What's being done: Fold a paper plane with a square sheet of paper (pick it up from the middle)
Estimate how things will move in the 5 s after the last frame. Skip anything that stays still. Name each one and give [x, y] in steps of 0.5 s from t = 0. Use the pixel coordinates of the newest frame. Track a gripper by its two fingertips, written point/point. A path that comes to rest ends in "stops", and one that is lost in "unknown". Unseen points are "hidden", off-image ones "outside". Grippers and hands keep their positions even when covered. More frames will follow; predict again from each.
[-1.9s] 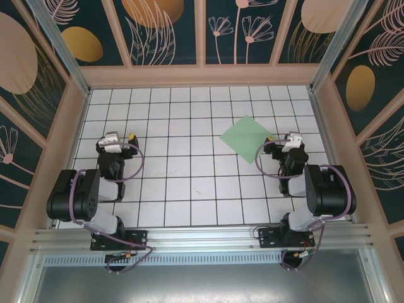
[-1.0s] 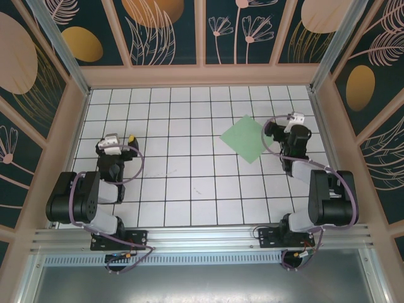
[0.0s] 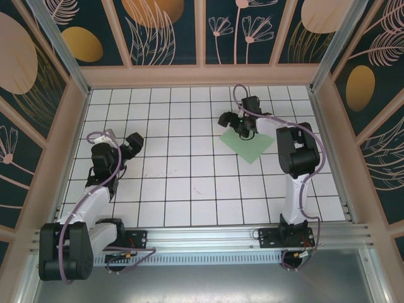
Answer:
green square paper sheet: [247, 139] [230, 145] [225, 155] [225, 155] [225, 155] [224, 155] [221, 155] [218, 154] [219, 156] [225, 160] [227, 162]
robot's left gripper: [126, 145]/[139, 135] [130, 150]/[143, 140] [140, 151]/[154, 142] [159, 149]/[174, 143] [171, 152]/[186, 147] [171, 152]/[186, 147] [171, 152]/[187, 146] [172, 151]/[187, 145] [177, 143]/[191, 137] [190, 146]/[204, 142] [201, 150]/[208, 147]
robot's right gripper: [221, 123]/[236, 130] [203, 142]/[216, 142] [204, 152]/[222, 149] [212, 152]/[232, 152] [212, 155]/[233, 154] [214, 155]/[231, 155] [215, 154]/[226, 154] [205, 148]/[214, 150] [218, 154]/[227, 159] [225, 158]/[236, 163] [229, 160]/[240, 164]

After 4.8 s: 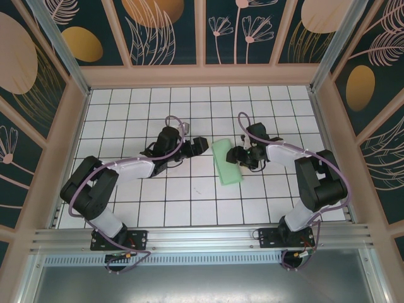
robot's left gripper: [196, 147]/[208, 144] [206, 153]/[212, 150] [207, 152]/[212, 149] [208, 152]/[213, 149] [210, 151]/[214, 149] [213, 150]/[216, 148] [215, 152]/[217, 150] [218, 157]/[219, 156] stops
robot's right gripper: [228, 160]/[240, 164] [228, 160]/[240, 164] [227, 161]/[240, 165] [226, 162]/[240, 165] [226, 162]/[240, 165] [226, 163]/[240, 165] [227, 163]/[241, 165] [227, 163]/[241, 165] [226, 163]/[241, 165] [228, 152]/[236, 154] [229, 159]/[231, 160]

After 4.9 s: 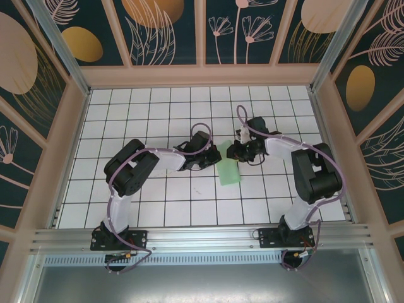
robot's right gripper: [227, 156]/[229, 157] [231, 161]/[234, 163] [230, 149]/[232, 151] [231, 153]/[233, 155] [231, 147]/[233, 148] [232, 140]/[234, 141] [233, 142]/[235, 143] [234, 147]/[236, 148] [235, 166]/[237, 168] [235, 173]/[238, 175] [237, 174]/[240, 175]

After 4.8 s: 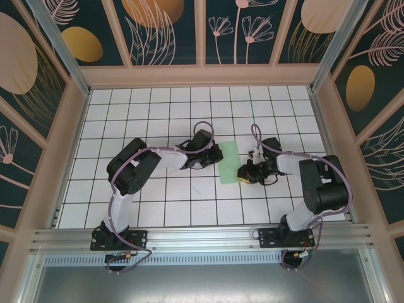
robot's left gripper: [221, 157]/[221, 157] [221, 157]/[221, 157] [221, 157]/[221, 157] [221, 157]/[221, 157] [220, 157]/[221, 157] [211, 161]/[219, 157] [216, 162]/[222, 158] [215, 164]/[221, 160] [218, 163]/[222, 160] stops
robot's right gripper: [237, 177]/[239, 178] [238, 174]/[240, 176] [239, 169]/[241, 170] [233, 149]/[235, 151] [233, 144]/[236, 146] [234, 146]/[238, 148] [235, 151]/[239, 153] [234, 153]/[238, 155] [234, 153]/[238, 155] [234, 152]/[238, 154] [234, 157]/[236, 158]

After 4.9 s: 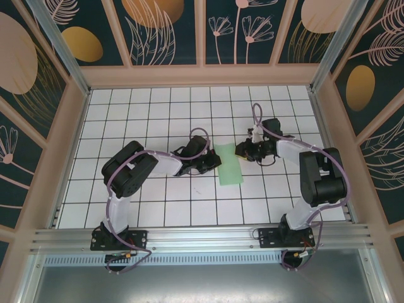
robot's right gripper: [234, 153]/[237, 155] [234, 165]/[237, 167] [235, 168]/[238, 169] [236, 175]/[239, 176] [237, 180]/[240, 181] [232, 149]/[235, 150] [232, 157]/[235, 158] [232, 144]/[234, 146] stops

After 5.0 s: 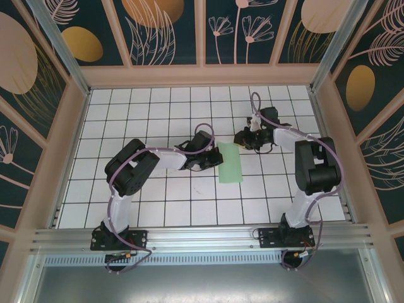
green square paper sheet: [229, 163] [229, 163] [229, 163] [229, 163] [227, 163] [222, 164] [217, 164] [215, 165] [213, 166] stops
robot's left gripper: [221, 161]/[222, 161] [221, 161]/[222, 161] [221, 161]/[222, 161] [221, 161]/[222, 161] [221, 161]/[222, 161] [220, 162]/[220, 162] [208, 161]/[208, 161] stops
robot's right gripper: [233, 142]/[236, 144] [234, 160]/[237, 162] [235, 170]/[238, 172] [235, 173]/[238, 174] [237, 177]/[240, 179] [238, 170]/[244, 172] [225, 165]/[232, 163] [206, 185]/[215, 174] [207, 186]/[216, 174] [208, 181]/[214, 174] [211, 177]/[211, 176]

